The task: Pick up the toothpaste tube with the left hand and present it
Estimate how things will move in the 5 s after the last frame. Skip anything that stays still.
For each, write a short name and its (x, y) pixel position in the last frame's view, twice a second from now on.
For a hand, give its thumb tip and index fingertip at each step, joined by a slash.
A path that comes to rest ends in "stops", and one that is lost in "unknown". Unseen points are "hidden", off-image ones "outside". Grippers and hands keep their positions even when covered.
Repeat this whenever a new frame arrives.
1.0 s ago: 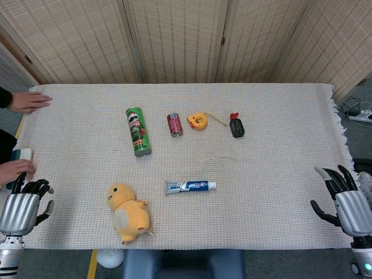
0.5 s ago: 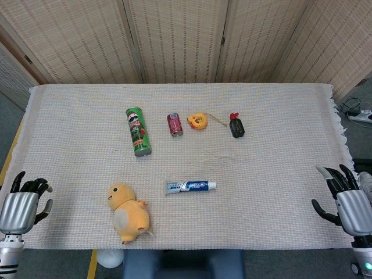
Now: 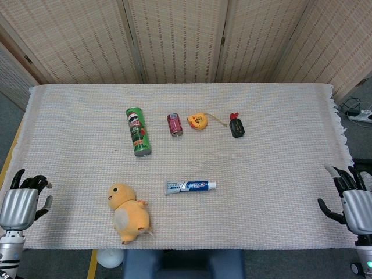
blue and white toothpaste tube: (190, 187) (190, 187) (190, 187) (190, 187) (190, 187) (191, 185) (192, 188) (192, 188) (191, 185) (184, 174) (180, 173)
left robot hand: (51, 196)/(51, 187) (83, 178)/(87, 166) (138, 181)/(148, 161) (160, 192)/(176, 169) (172, 198)/(186, 177) (173, 190)/(182, 173) (181, 193)/(189, 178) (184, 192)/(191, 178) (183, 190)/(188, 177) (174, 181)/(177, 168) (170, 181)/(173, 168)
right robot hand: (320, 199)/(324, 165) (320, 197)/(325, 162) (320, 198)/(326, 163) (320, 200)/(325, 165) (323, 201)/(329, 166) (325, 201)/(332, 166) (326, 202)/(332, 167) (327, 202)/(334, 168) (325, 202)/(331, 166) (294, 192)/(294, 158) (241, 181)/(232, 149)

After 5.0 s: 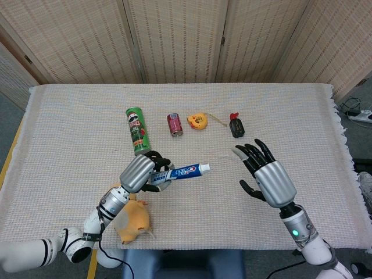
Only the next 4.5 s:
blue and white toothpaste tube: (180, 173) (180, 176) (182, 177) (181, 177) (181, 178) (179, 179) (178, 178) (178, 174) (173, 170) (171, 174)
left robot hand: (170, 181)/(173, 168) (170, 183)/(173, 170) (171, 185)/(175, 171) (171, 185)/(175, 172) (172, 187)/(175, 174) (170, 186)/(174, 174) (167, 183)/(173, 171) (166, 178)/(177, 164) (153, 169)/(165, 151) (137, 165)/(146, 145)
right robot hand: (241, 181)/(232, 149) (218, 180)/(205, 149) (209, 178)/(195, 147) (210, 175)/(198, 143) (210, 173)/(198, 140) (214, 173)/(202, 141) (235, 172)/(226, 139) (253, 171)/(248, 137) (263, 172)/(259, 137) (273, 173)/(270, 138)

